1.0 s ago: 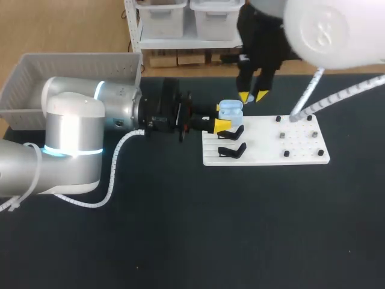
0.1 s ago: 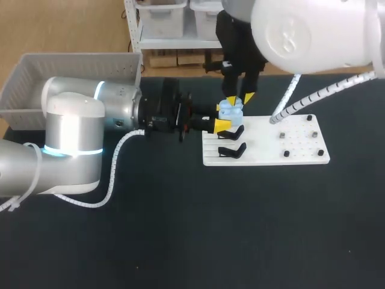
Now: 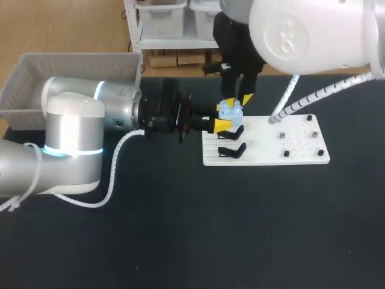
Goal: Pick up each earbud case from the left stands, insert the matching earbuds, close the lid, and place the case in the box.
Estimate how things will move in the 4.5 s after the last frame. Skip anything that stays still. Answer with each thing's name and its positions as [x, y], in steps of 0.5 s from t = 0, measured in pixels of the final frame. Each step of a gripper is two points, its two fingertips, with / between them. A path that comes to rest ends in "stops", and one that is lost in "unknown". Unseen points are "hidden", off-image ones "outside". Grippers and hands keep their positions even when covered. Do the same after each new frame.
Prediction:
light blue earbud: [236, 105] [233, 108] [230, 110] [229, 109] [228, 109] [226, 110] [226, 112] hidden hidden hidden
robot's right gripper: [233, 105]/[241, 103] [227, 110]/[234, 109] [226, 110]/[233, 108] [225, 108]/[232, 106] [224, 108]/[231, 107] [223, 111]/[230, 109] [216, 108]/[237, 102] [230, 82]/[271, 79] [235, 97]/[274, 95] [235, 107]/[275, 104]

